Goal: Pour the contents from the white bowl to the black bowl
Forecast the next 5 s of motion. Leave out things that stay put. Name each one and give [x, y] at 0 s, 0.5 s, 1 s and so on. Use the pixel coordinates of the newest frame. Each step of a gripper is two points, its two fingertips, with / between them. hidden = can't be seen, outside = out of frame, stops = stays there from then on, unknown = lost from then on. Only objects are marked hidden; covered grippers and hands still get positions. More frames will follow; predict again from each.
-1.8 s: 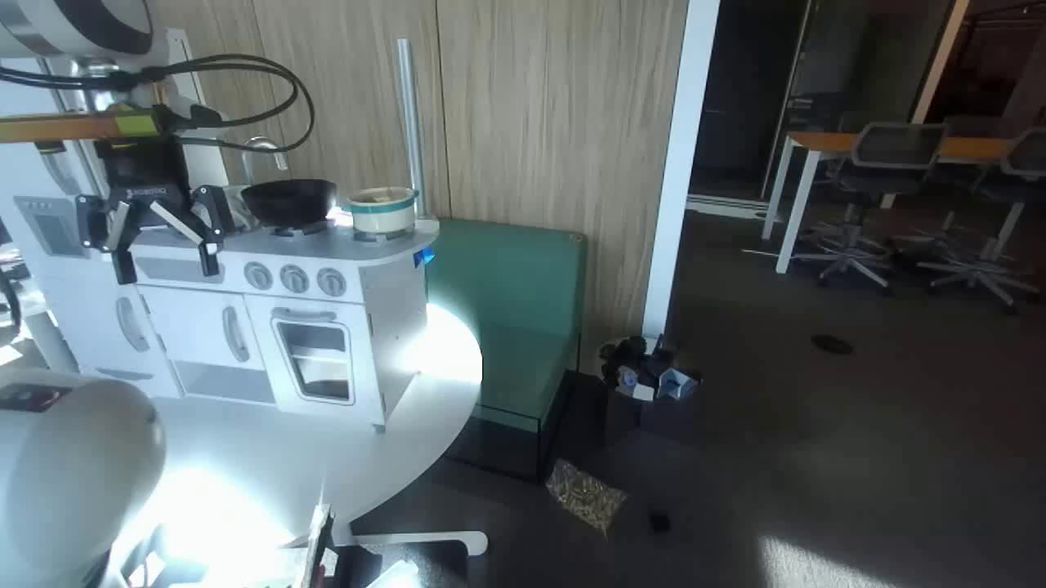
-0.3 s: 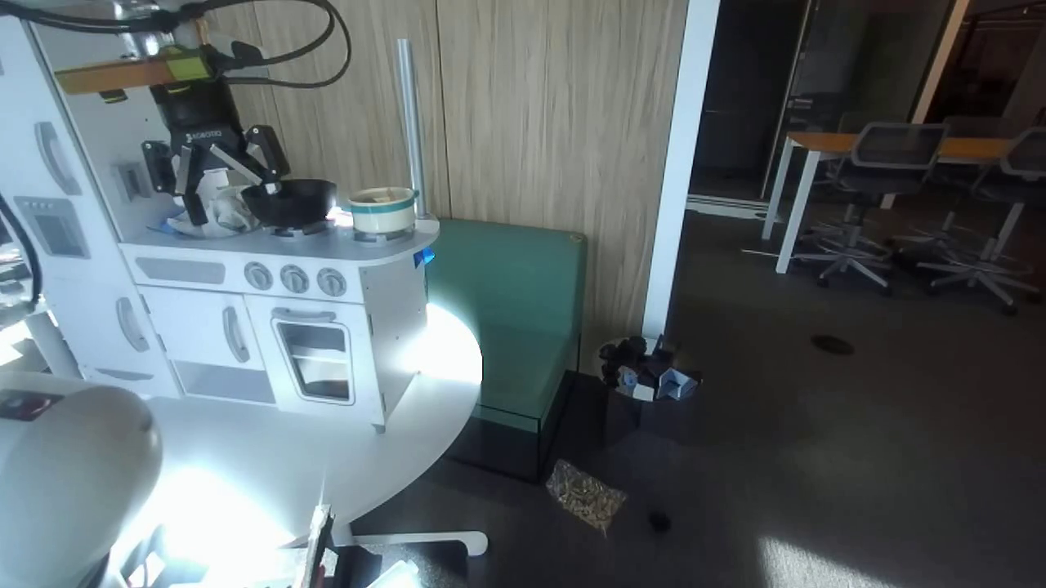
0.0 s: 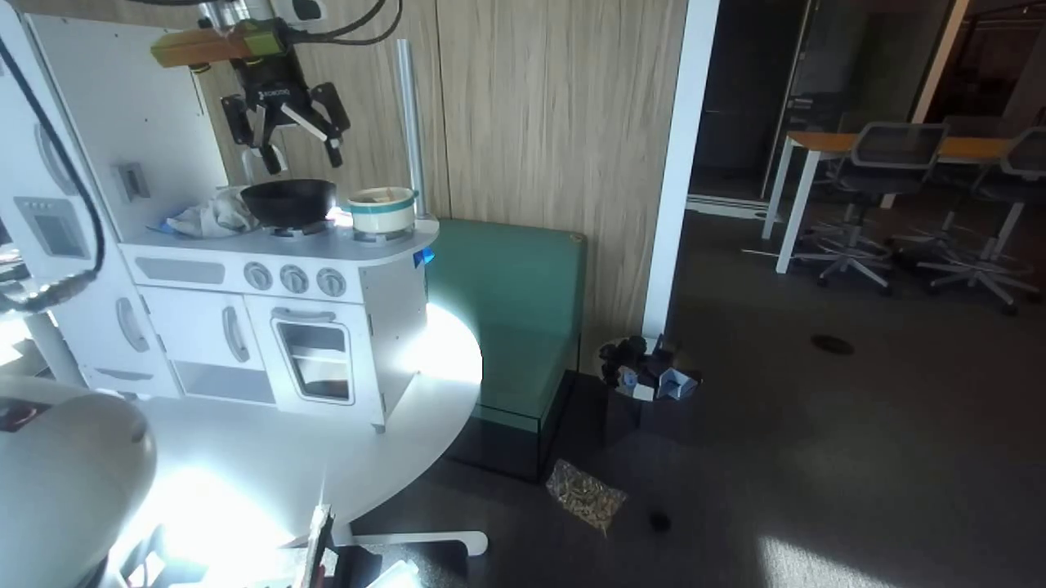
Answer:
white bowl with teal rim: [382, 211] [382, 211] [382, 211] [382, 211] [382, 211] [382, 211] [382, 211] [382, 211] [386, 209] [378, 209] [363, 199]
gripper: [338, 167]/[280, 174] [391, 164]/[343, 170] [411, 175]/[365, 179] [423, 189]/[378, 191] [429, 194]/[384, 197] [434, 188]/[389, 194] [437, 192]/[393, 198] [434, 200]/[402, 205] [423, 201]/[415, 203] [414, 201]/[411, 202] [400, 190]/[397, 190]

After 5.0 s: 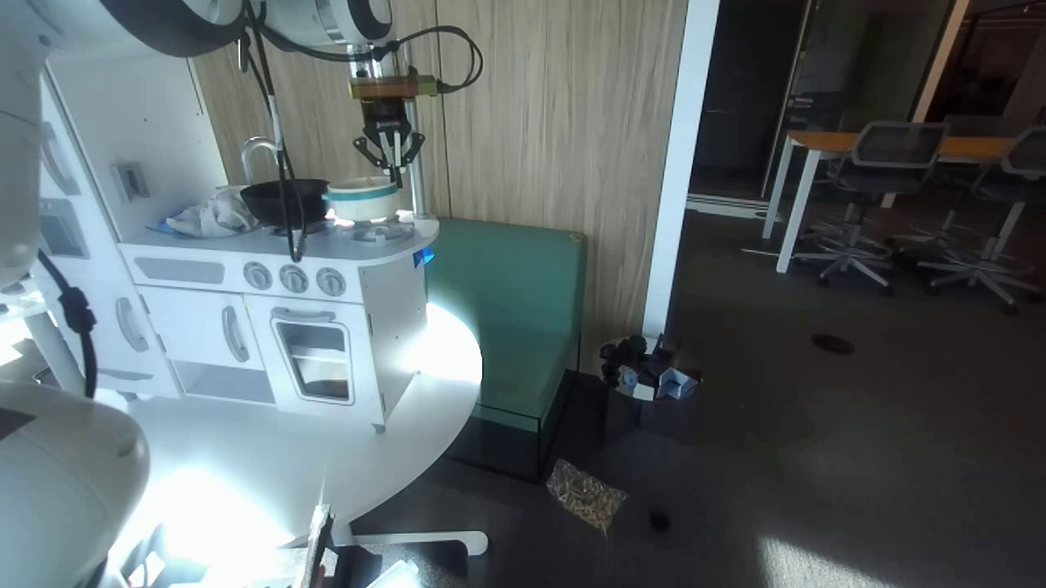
white bowl with teal rim: [363, 199] [343, 179] [334, 162] [325, 145] [325, 135] [327, 134] [311, 134] [294, 132] [285, 126] [292, 135] [296, 137]
gripper: [400, 190]/[397, 190] [379, 165]/[377, 166] [365, 131]/[363, 132] [351, 118]/[349, 120] [344, 105]/[342, 107] [340, 100]/[339, 102] [321, 104]/[320, 106] [292, 100]/[291, 102] [280, 91]/[280, 93] [287, 101]/[287, 104] [282, 101]/[283, 103]

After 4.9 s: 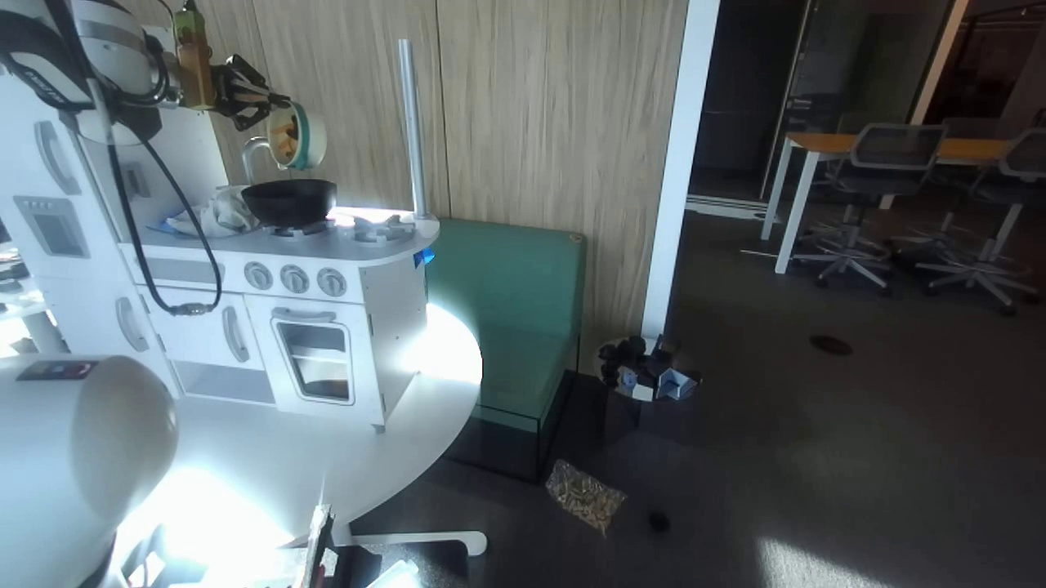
white bowl with teal rim: [296, 137] [299, 132] [303, 127] [311, 132] [304, 125] [301, 117] [312, 118] [337, 133] [354, 167] [372, 183] [377, 196]
orange-brown food pieces: [288, 139] [286, 162] [285, 185] hidden hidden hidden hidden hidden hidden hidden hidden
gripper: [285, 100]/[286, 103] [277, 105]/[278, 107] [279, 84]/[279, 87] [294, 93]/[295, 95] [298, 95]/[298, 98] [308, 66]/[307, 69] [328, 86]/[326, 88] [369, 108]/[367, 110] [384, 147]/[382, 148] [400, 167]/[398, 168] [407, 181]/[405, 182]

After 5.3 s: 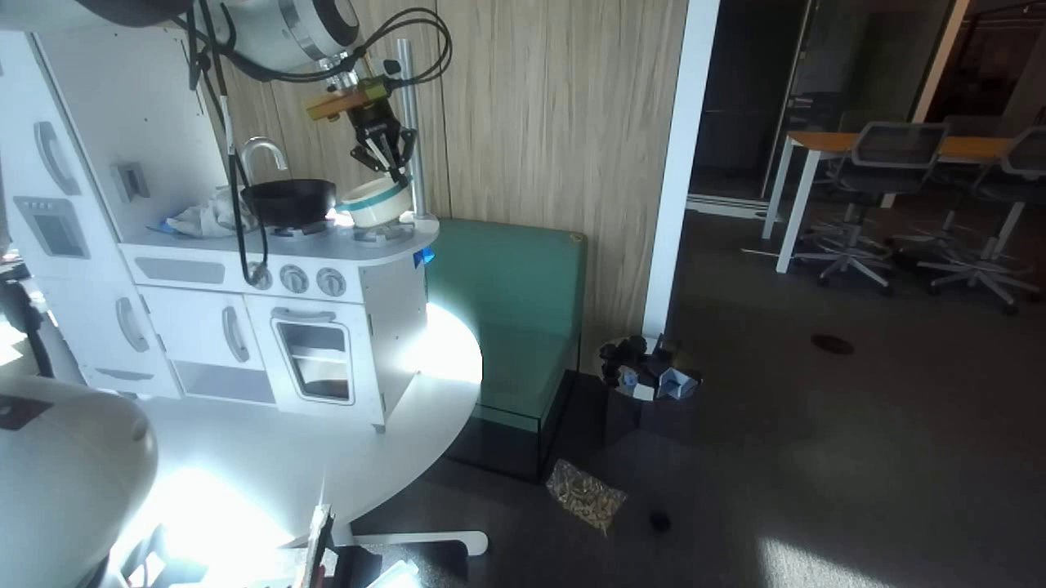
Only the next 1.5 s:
gripper: [405, 188]/[403, 189] [407, 193]/[398, 195] [415, 187]/[382, 196] [396, 170]/[354, 181]

